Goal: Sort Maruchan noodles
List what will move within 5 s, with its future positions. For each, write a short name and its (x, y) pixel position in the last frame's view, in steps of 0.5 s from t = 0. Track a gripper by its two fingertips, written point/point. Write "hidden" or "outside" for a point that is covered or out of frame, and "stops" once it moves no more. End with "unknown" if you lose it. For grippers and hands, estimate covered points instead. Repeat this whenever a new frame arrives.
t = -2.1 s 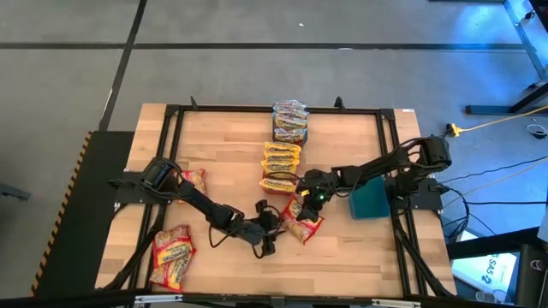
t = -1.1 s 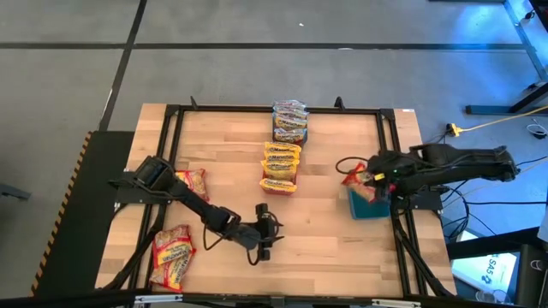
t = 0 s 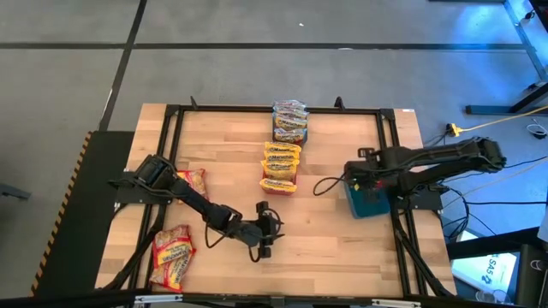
red Maruchan noodle packet: (369, 181) (366, 177) (362, 174) (362, 172) (364, 171) (368, 173) stops
red Maruchan noodle packet: (191, 186) (191, 186) (191, 186) (191, 186) (191, 186) (191, 186) (191, 186) (191, 186) (191, 186) (196, 186) (217, 203)
teal plastic bin: (367, 193) (364, 189) (362, 185) (363, 183) (365, 183) (370, 184) stops
robot's left gripper: (284, 225)/(284, 234) (283, 226)/(284, 236) (283, 227)/(284, 237) (284, 227)/(284, 237) (285, 226)/(285, 236) (284, 227)/(285, 236) (277, 221)/(277, 232) (244, 203)/(247, 213) (192, 179)/(202, 184) (179, 177)/(188, 183) (213, 196)/(218, 205)
robot's right gripper: (361, 180)/(361, 176) (354, 178)/(354, 173) (356, 172)/(356, 163) (355, 173)/(355, 160) (329, 172)/(330, 161) (345, 173)/(347, 164) (331, 185)/(333, 175) (326, 215)/(327, 204) (321, 215)/(322, 204) stops

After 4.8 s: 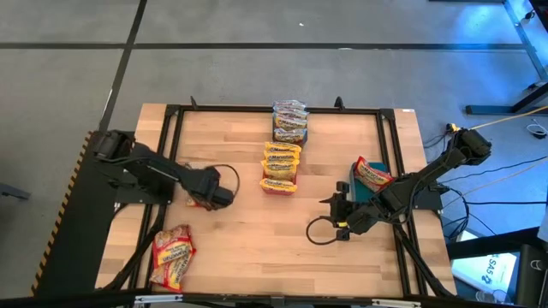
red Maruchan noodle packet: (200, 187) (243, 228) (268, 234) (279, 235) (279, 236) (282, 243) (286, 248) (274, 249) (265, 249) (263, 248) (264, 245)
robot's left gripper: (192, 183)/(199, 190) (236, 216)/(237, 227) (267, 229)/(266, 240) (276, 224)/(276, 236) (258, 237)/(261, 247) (245, 219)/(251, 228) (270, 241)/(272, 252) (266, 236)/(268, 247) (263, 236)/(265, 248) (259, 244)/(260, 256) (264, 237)/(265, 248)
robot's right gripper: (320, 216)/(320, 205) (321, 222)/(321, 211) (315, 225)/(315, 214) (301, 233)/(301, 217) (295, 236)/(298, 221) (298, 254)/(298, 238) (299, 236)/(301, 220) (296, 238)/(298, 222) (288, 232)/(290, 216) (285, 246)/(286, 232) (288, 253)/(289, 240)

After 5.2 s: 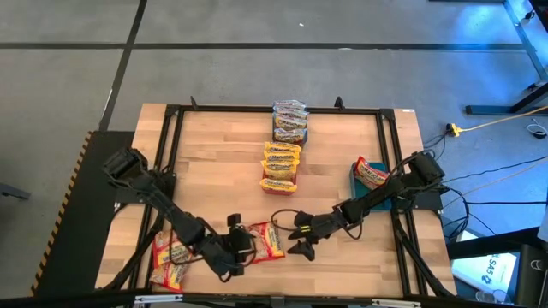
red Maruchan noodle packet: (265, 242) (262, 241) (264, 241) (267, 241) (271, 240) (274, 240) (291, 231) (330, 207) (362, 188) (371, 185) (369, 182)
robot's left gripper: (257, 239)/(258, 251) (254, 243)/(256, 255) (258, 243)/(259, 254) (260, 243)/(261, 254) (263, 241)/(264, 253) (266, 240)/(267, 251) (254, 251)/(253, 263) (253, 254)/(252, 265) (255, 249)/(255, 261) stops
robot's right gripper: (287, 251)/(289, 239) (280, 242)/(284, 233) (281, 247)/(285, 238) (277, 241)/(282, 233) (272, 234)/(279, 226) (270, 238)/(275, 231) (273, 239)/(274, 234) (307, 227)/(308, 219) (357, 193)/(359, 185) (370, 187)/(371, 180) (366, 190)/(366, 182)

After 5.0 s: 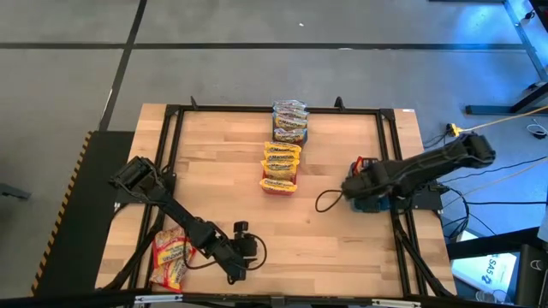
red Maruchan noodle packet: (173, 246) (173, 246) (173, 246) (173, 246) (173, 246) (173, 246) (172, 247) (198, 232) (224, 223) (242, 226) (275, 237)
robot's left gripper: (257, 247)/(257, 259) (257, 248)/(256, 259) (257, 248)/(256, 260) (259, 248)/(258, 260) (261, 247)/(260, 259) (243, 243)/(243, 254) (175, 252)/(182, 260) (180, 244)/(185, 254) (219, 227)/(223, 238) (239, 226)/(242, 237) (274, 233)/(275, 244)
robot's right gripper: (366, 190)/(366, 182) (359, 188)/(358, 180) (361, 186)/(360, 171) (362, 177)/(362, 163) (368, 183)/(370, 169) (319, 224)/(318, 209) (311, 245)/(308, 229) (307, 235)/(306, 220) (307, 235)/(306, 220) (308, 240)/(306, 224) (306, 236)/(307, 219)

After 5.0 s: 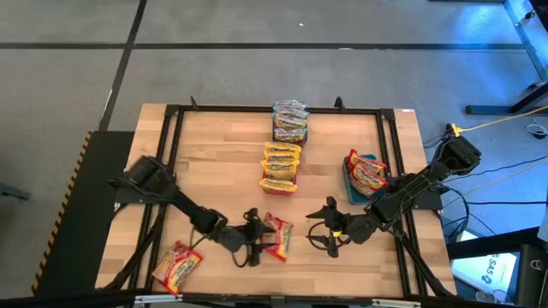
red Maruchan noodle packet: (275, 237) (282, 234) (286, 235) (286, 235) (286, 234) (289, 233) (290, 233) (291, 234) (294, 234) (312, 222) (353, 193)
robot's right gripper: (306, 236)/(307, 219) (306, 244)/(308, 230) (296, 247)/(301, 238) (297, 245)/(302, 236) (295, 244)/(300, 235) (292, 235)/(298, 228) (282, 236)/(289, 229) (280, 237)/(285, 228) (282, 240)/(284, 233) (300, 234)/(301, 227) (346, 204)/(347, 197)

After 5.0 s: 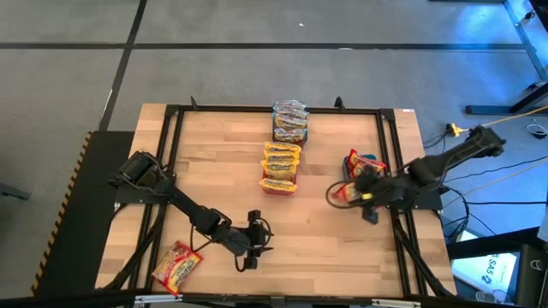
red Maruchan noodle packet: (366, 164) (366, 164) (367, 162) (369, 158) (372, 157) (373, 155) stops
red Maruchan noodle packet: (367, 179) (367, 178) (368, 174) (370, 169) (372, 167) stops
red Maruchan noodle packet: (353, 193) (370, 188) (371, 187) (371, 183) (371, 181) stops
red Maruchan noodle packet: (177, 268) (177, 268) (177, 268) (177, 268) (177, 268) (177, 268) (177, 268) (177, 268) (177, 270) (189, 269) (211, 267)
teal plastic bin: (364, 180) (364, 180) (364, 178) (366, 174) (368, 173) (369, 171) stops
robot's left gripper: (274, 236)/(273, 248) (276, 233)/(276, 244) (277, 232)/(277, 244) (277, 232)/(277, 244) (276, 234)/(276, 246) (276, 235)/(276, 246) (276, 233)/(277, 244) (217, 241)/(221, 251) (166, 269)/(170, 279) (200, 269)/(203, 280) (205, 261)/(208, 272)
robot's right gripper: (346, 204)/(347, 197) (364, 191)/(365, 183) (365, 195)/(366, 188) (365, 190)/(366, 182) (364, 192)/(366, 178) (369, 181)/(373, 166) (367, 176)/(372, 161) (334, 198)/(338, 182) (320, 221)/(322, 203) stops

